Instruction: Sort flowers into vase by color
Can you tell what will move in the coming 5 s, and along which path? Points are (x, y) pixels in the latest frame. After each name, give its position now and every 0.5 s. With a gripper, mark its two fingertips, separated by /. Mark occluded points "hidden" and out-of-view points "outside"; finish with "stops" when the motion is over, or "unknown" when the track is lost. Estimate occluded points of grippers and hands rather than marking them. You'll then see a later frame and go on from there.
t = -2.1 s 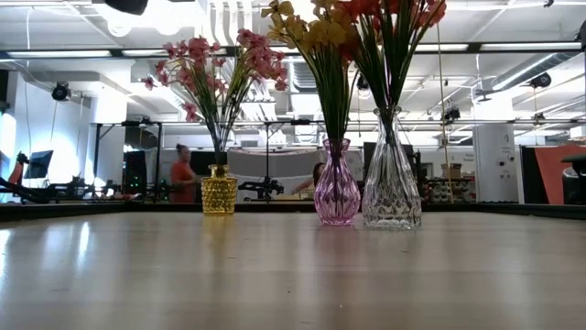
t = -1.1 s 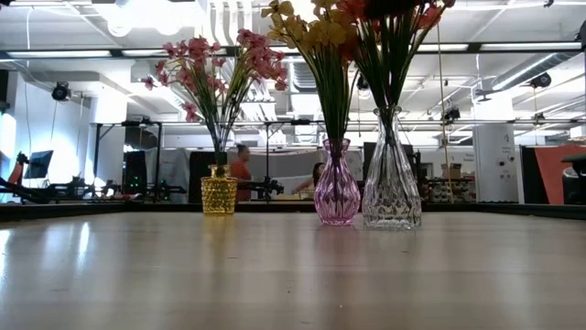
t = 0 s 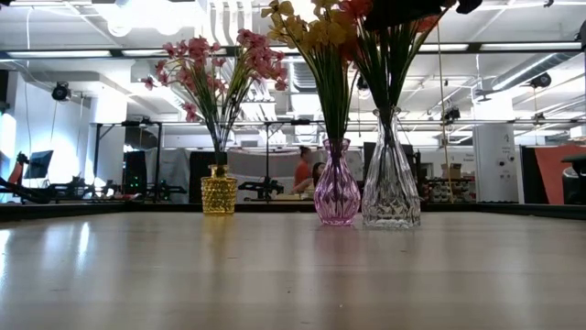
robot's right gripper: (368, 37)/(368, 37) (367, 45)/(367, 45) (366, 56)/(366, 56) (366, 64)/(366, 64) (364, 66)/(368, 66) (349, 48)/(365, 52) (349, 31)/(365, 36) (348, 15)/(364, 22) outside/(363, 5) outside outside

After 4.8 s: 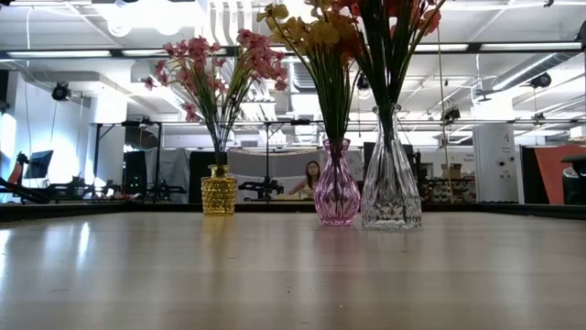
robot's right gripper: outside outside outside outside (368, 12)/(371, 13) (370, 20)/(372, 21) (375, 32)/(377, 33) (370, 22)/(374, 24) (365, 13)/(379, 21) outside outside

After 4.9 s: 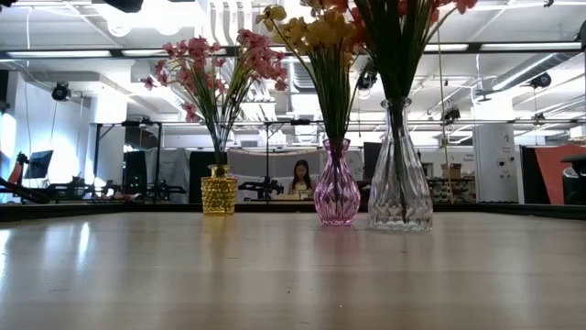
robot's left gripper: outside outside (232, 15)/outside (290, 110)/(303, 95) (309, 148)/(330, 139) (328, 151)/(351, 143) (330, 153)/(353, 146) (333, 153)/(352, 148) (328, 157)/(345, 154) (327, 158)/(344, 156) (319, 160)/(336, 161)

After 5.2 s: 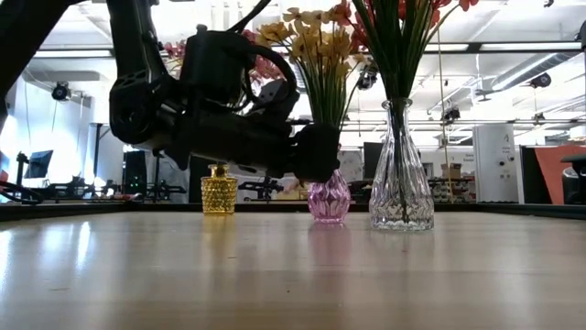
robot's left gripper: (319, 161)/(336, 162) (279, 158)/(296, 163) (181, 36)/(164, 8) outside (204, 10)/outside (150, 0)/outside (150, 47)/(143, 38) (159, 102)/(152, 96) (161, 110)/(153, 105) (161, 114)/(154, 110) (161, 118)/(154, 114)
robot's right gripper: outside outside outside outside outside outside outside (477, 54)/(465, 63) (477, 68)/(464, 77) stops

